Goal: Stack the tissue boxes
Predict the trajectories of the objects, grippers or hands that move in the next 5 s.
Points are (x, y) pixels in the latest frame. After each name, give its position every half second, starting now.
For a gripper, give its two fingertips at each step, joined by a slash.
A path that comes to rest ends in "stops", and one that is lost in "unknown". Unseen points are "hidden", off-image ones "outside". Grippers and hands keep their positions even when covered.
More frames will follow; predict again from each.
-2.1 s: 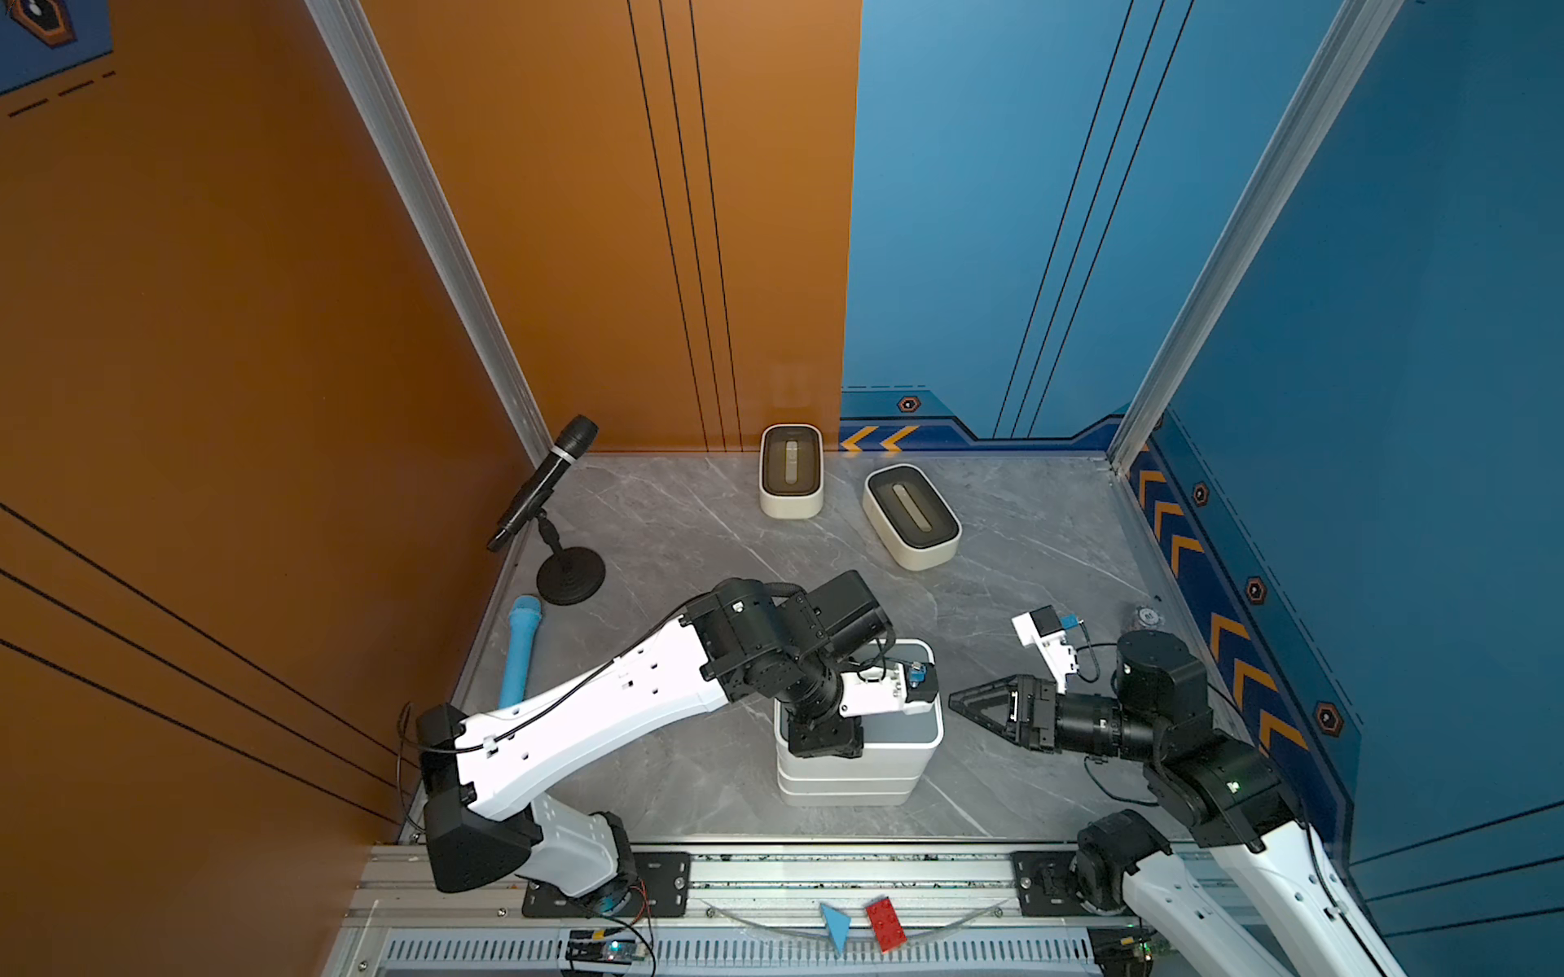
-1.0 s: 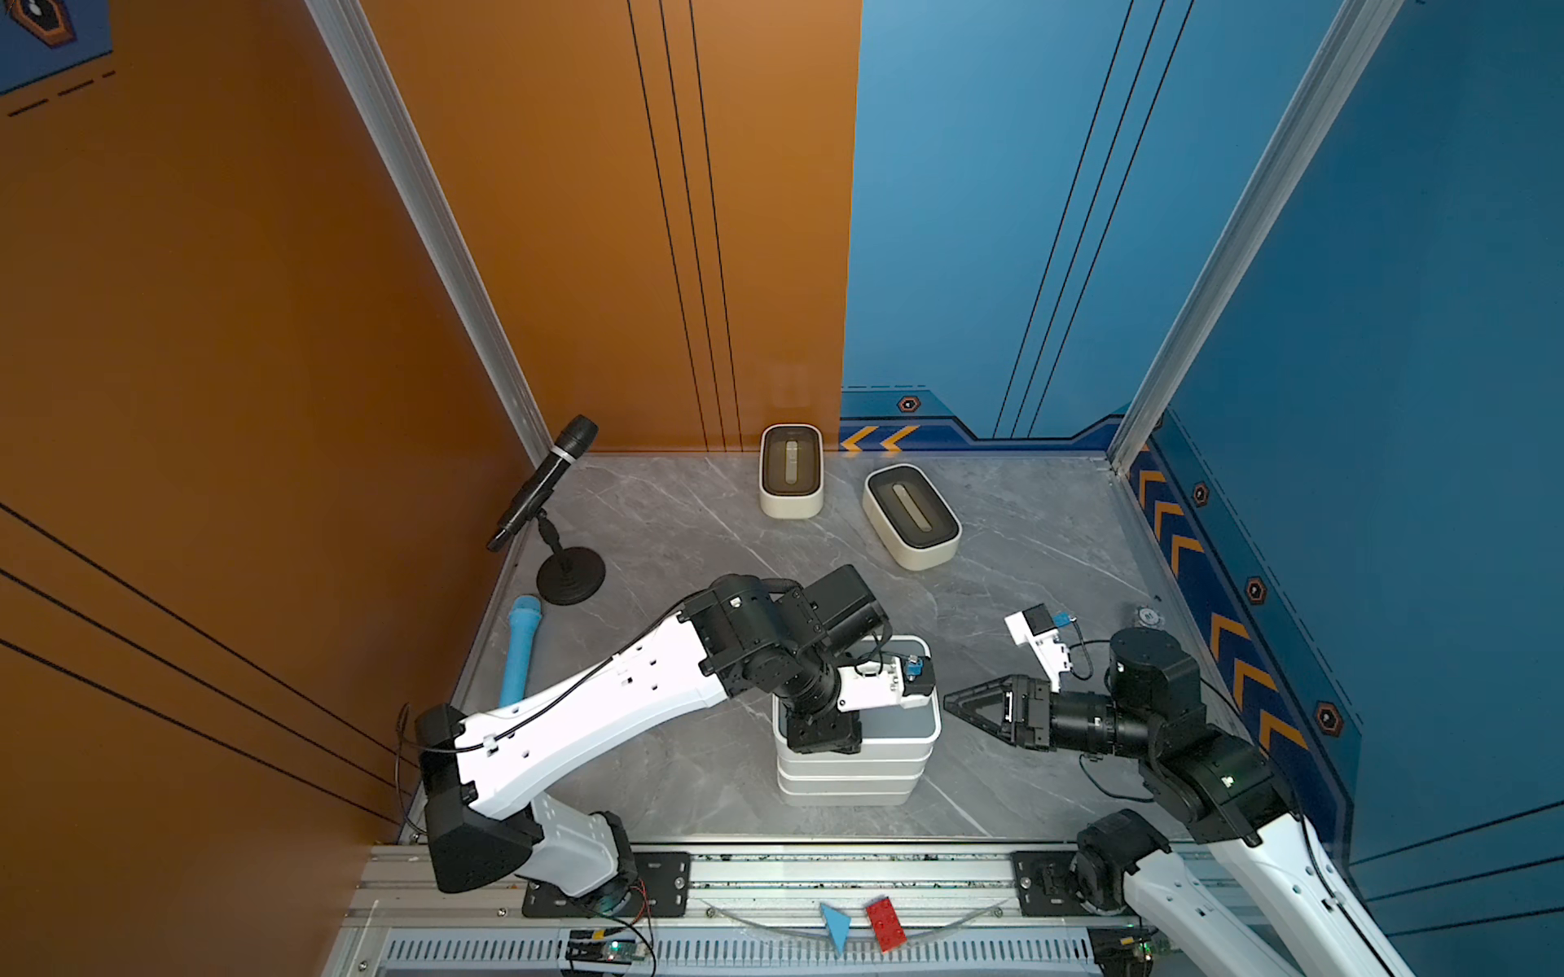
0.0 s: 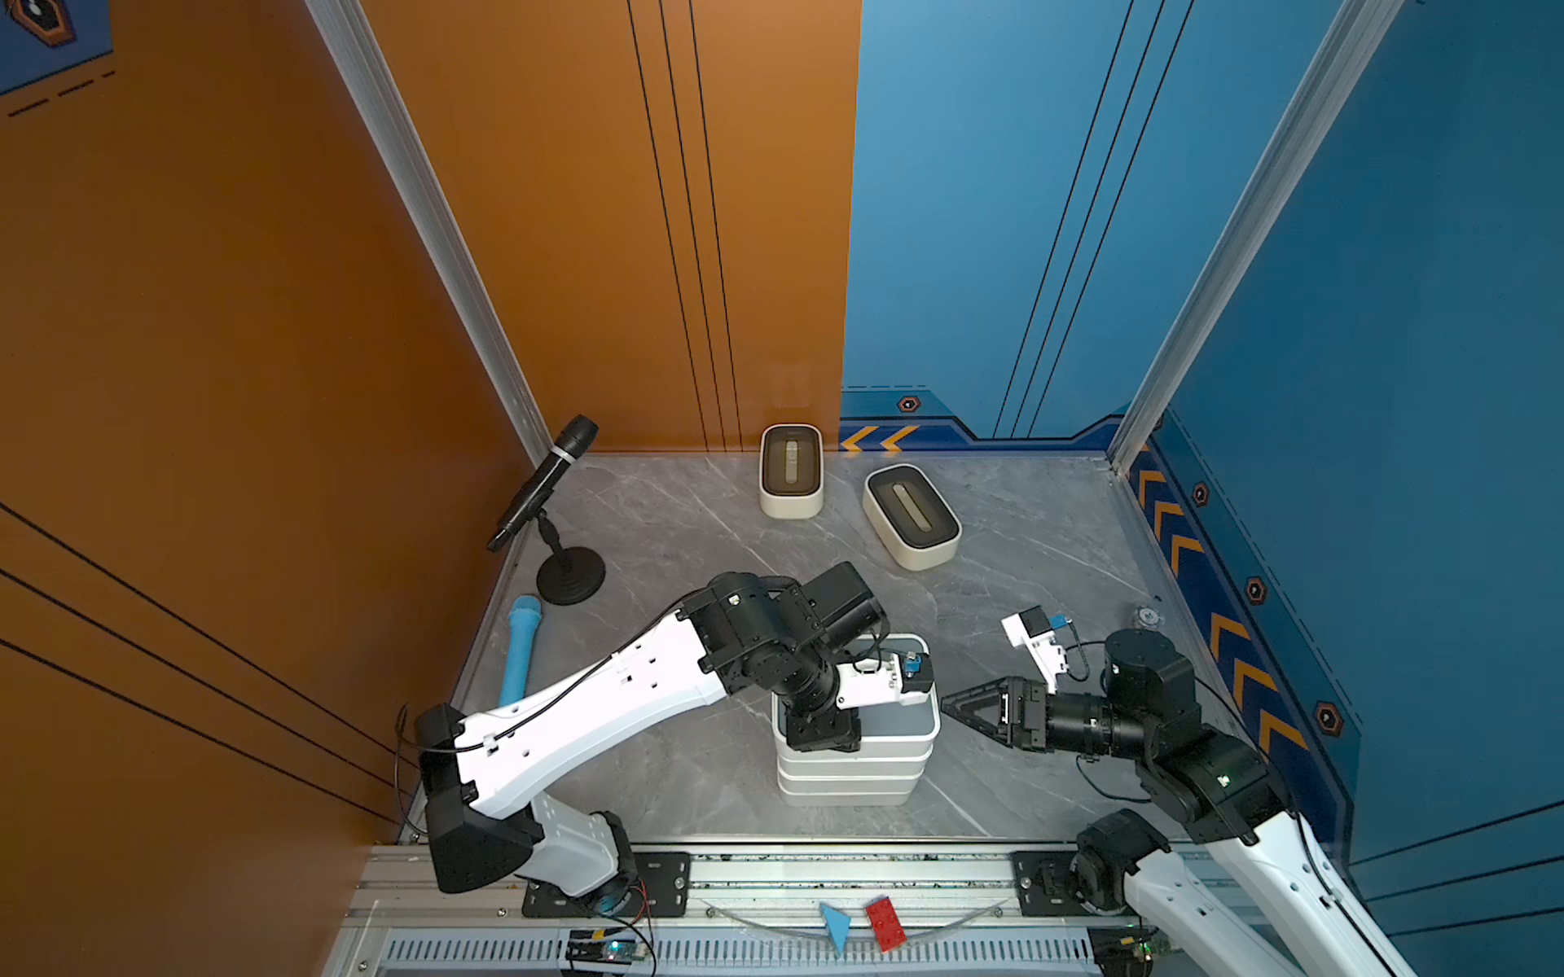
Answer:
robot's left gripper: (849, 705)/(852, 746) (850, 706)/(853, 747) (850, 706)/(853, 748) (850, 703)/(854, 750) (850, 697)/(854, 751) (855, 681)/(859, 741) (836, 610)/(850, 678) (757, 484)/(806, 506) (765, 534)/(804, 521) stops
robot's right gripper: (942, 704)/(961, 712) (940, 704)/(960, 712) (939, 703)/(959, 711) (935, 701)/(956, 711) (935, 701)/(956, 710) (944, 680)/(969, 686) (958, 613)/(988, 626) (941, 534)/(995, 549) (891, 516)/(935, 506) (887, 518)/(921, 508) (887, 517)/(917, 507)

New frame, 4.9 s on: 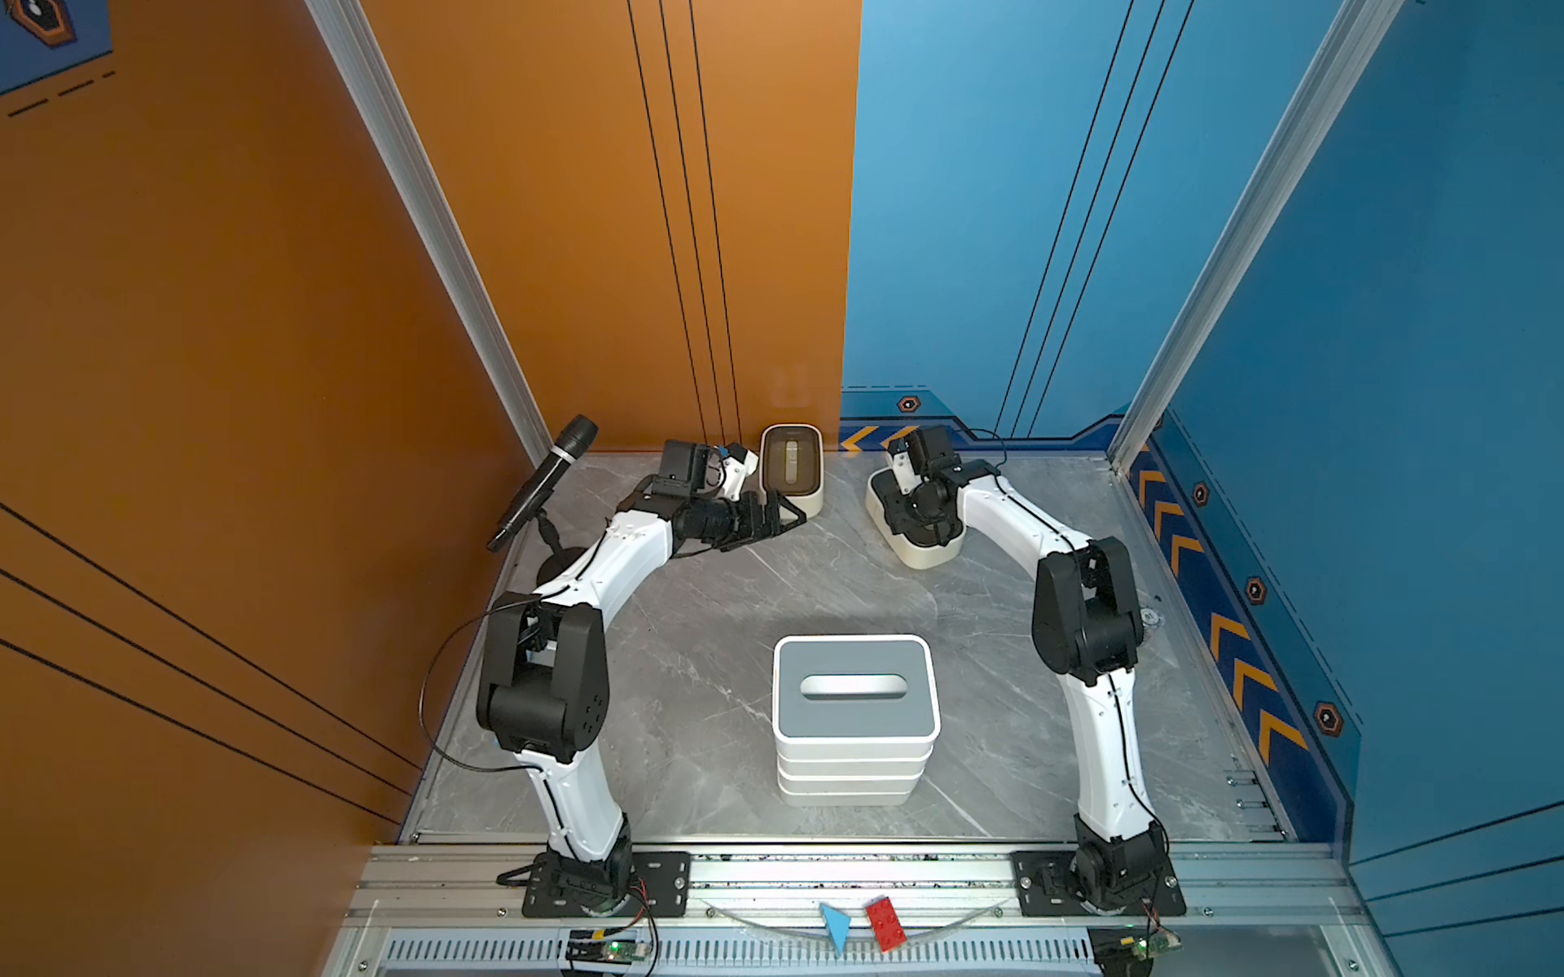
cream tissue box with brown lid: (914, 515) (912, 517) (919, 512) (923, 517) (922, 531) (915, 547) (886, 569) (871, 604) (866, 630) (867, 642) (863, 652)
robot's left gripper: (767, 530)/(805, 518) (767, 530)/(805, 517) (766, 531)/(804, 518) (745, 527)/(785, 510) (728, 553)/(773, 554) (715, 596)/(760, 603) (717, 622)/(757, 637) (731, 639)/(764, 657) (731, 659)/(759, 680) (731, 668)/(757, 694) (732, 673)/(757, 700)
robot's right gripper: (888, 517)/(918, 507) (884, 527)/(909, 518) (885, 530)/(910, 522) (914, 513)/(941, 502) (921, 547)/(946, 526) (907, 591)/(922, 560) (891, 618)/(897, 579) (888, 659)/(885, 616) (886, 689)/(880, 642) (882, 703)/(878, 655) (880, 711)/(876, 662)

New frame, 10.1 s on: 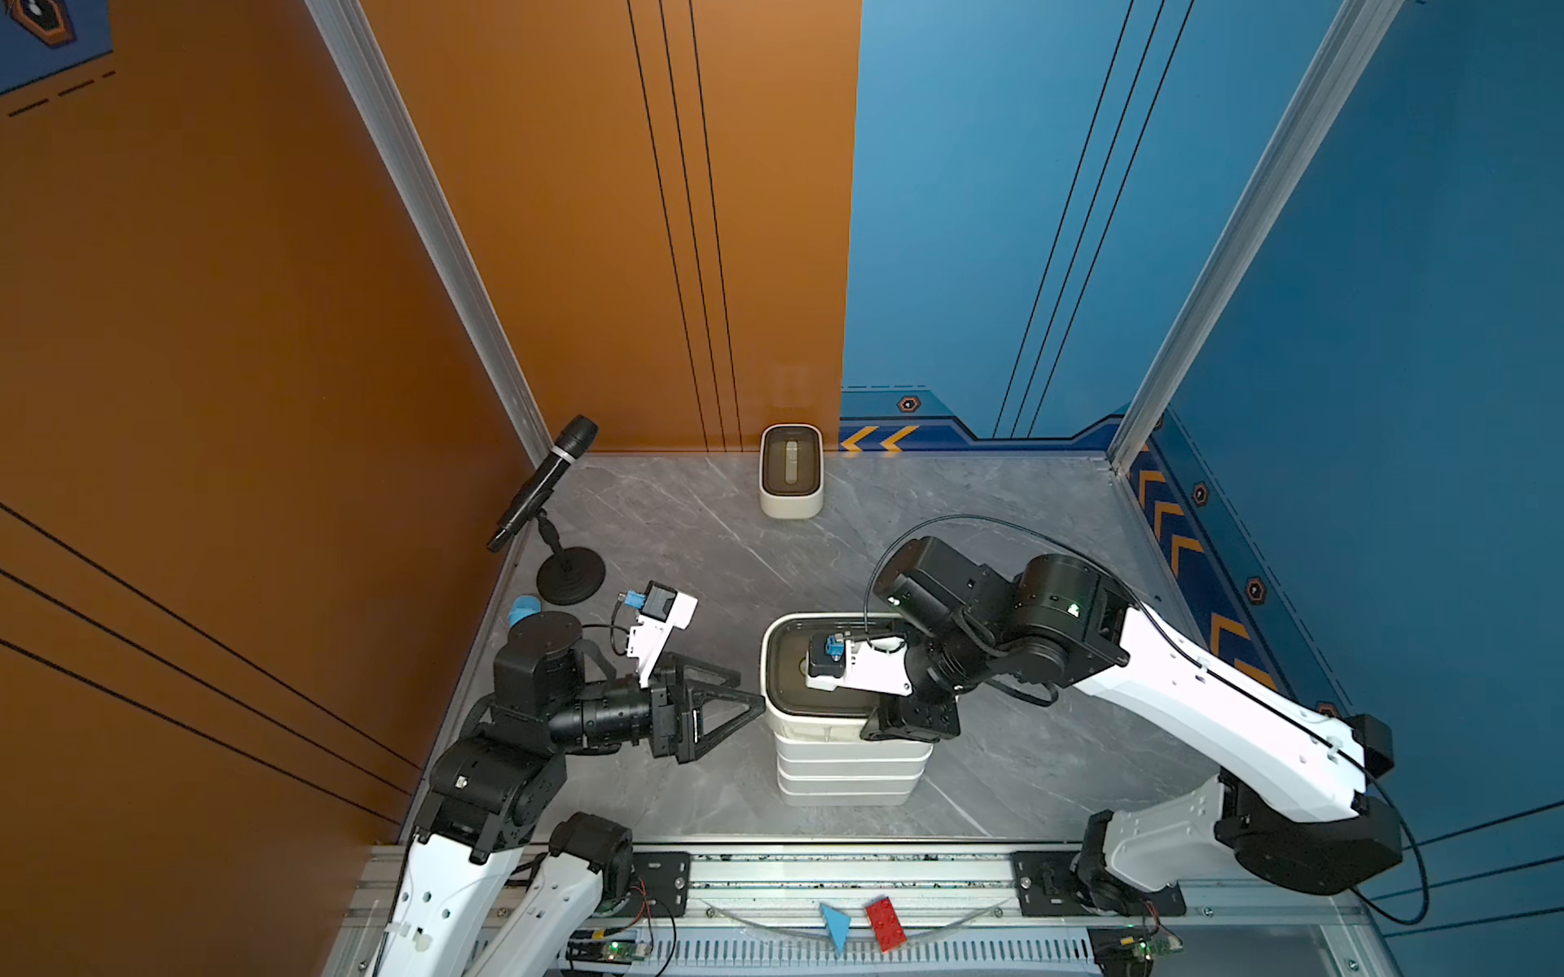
robot's left gripper: (741, 678)/(764, 702) (743, 678)/(767, 700) (744, 679)/(767, 702) (744, 678)/(768, 702) (744, 679)/(768, 703) (745, 677)/(768, 701) (737, 657)/(766, 686) (714, 628)/(756, 647) (688, 550)/(749, 550) (729, 478)/(772, 474) (751, 465)/(786, 463)
robot's right gripper: (866, 736)/(864, 688) (869, 737)/(865, 682) (869, 737)/(866, 677) (871, 739)/(868, 675) (877, 741)/(873, 671) (878, 737)/(875, 667) (882, 699)/(892, 617) (886, 620)/(926, 548) (962, 500)/(1021, 499) (911, 521)/(965, 530) (889, 506)/(939, 515)

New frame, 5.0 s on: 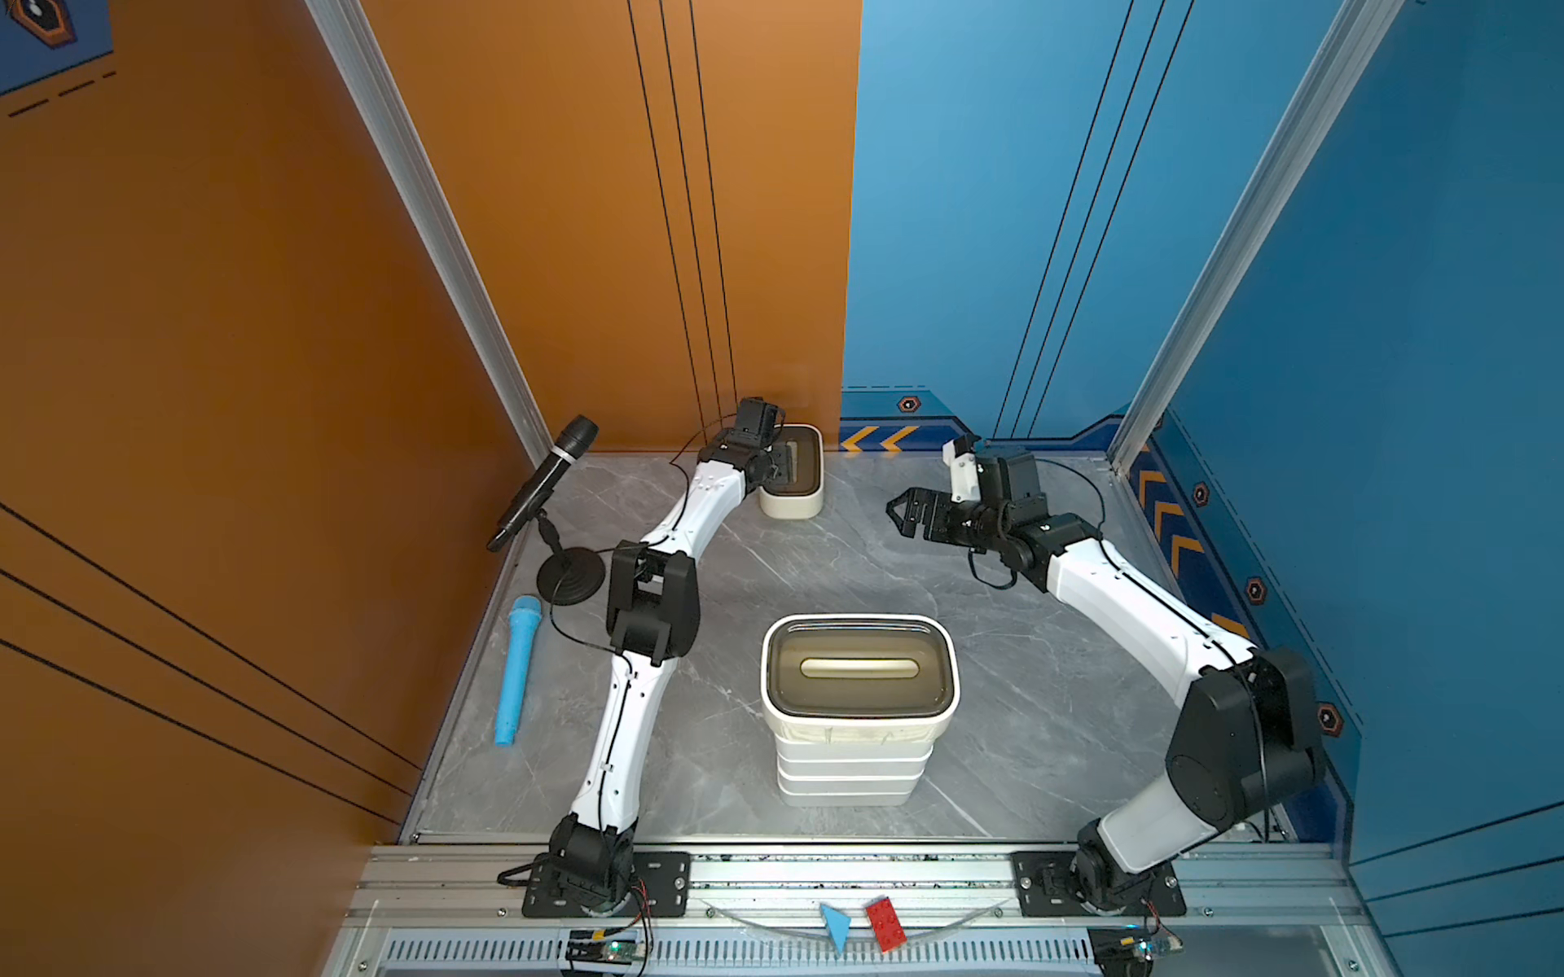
cream tissue box with brown lid: (789, 471) (789, 471) (789, 471) (789, 469) (772, 445) (739, 433) (736, 460) (757, 487) (795, 525) (818, 578) (827, 600)
robot's left gripper: (751, 465)/(786, 463) (758, 467)/(790, 464) (758, 470)/(789, 467) (759, 470)/(784, 467) (735, 446)/(764, 443) (693, 426)/(725, 426) (673, 448)/(707, 456) (708, 467)/(738, 482) (743, 493)/(767, 519) (778, 535)/(794, 569) (794, 549)/(805, 588)
robot's right gripper: (889, 506)/(939, 515) (887, 509)/(934, 518) (882, 516)/(928, 525) (880, 519)/(924, 527) (925, 507)/(971, 517) (959, 538)/(1008, 546) (986, 567)/(1034, 566) (982, 602)/(1025, 588) (971, 612)/(1011, 584) (948, 655)/(980, 598) (959, 686)/(984, 614)

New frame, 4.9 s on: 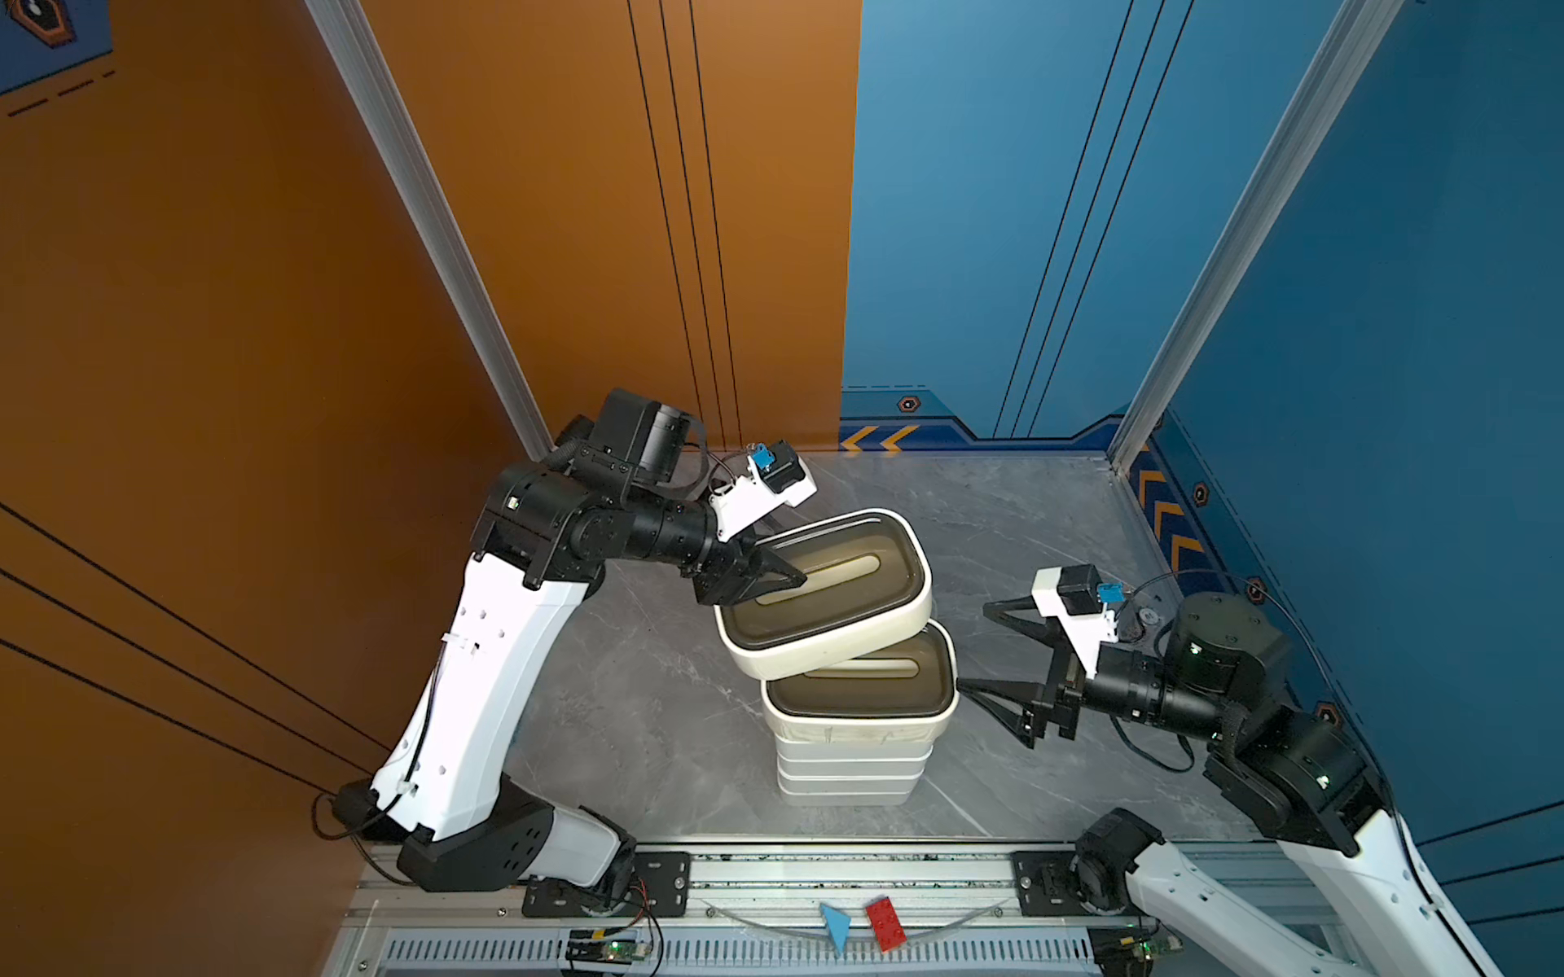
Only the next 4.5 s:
cream tissue box with brown lid: (824, 594) (842, 624) (858, 636) stops
robot's left gripper: (789, 542)/(802, 580) (814, 568)/(822, 610) (833, 578)/(840, 621) stops
robot's right gripper: (956, 680)/(982, 610) (973, 712)/(991, 632) (982, 728)/(998, 643) (978, 732)/(992, 649) stops

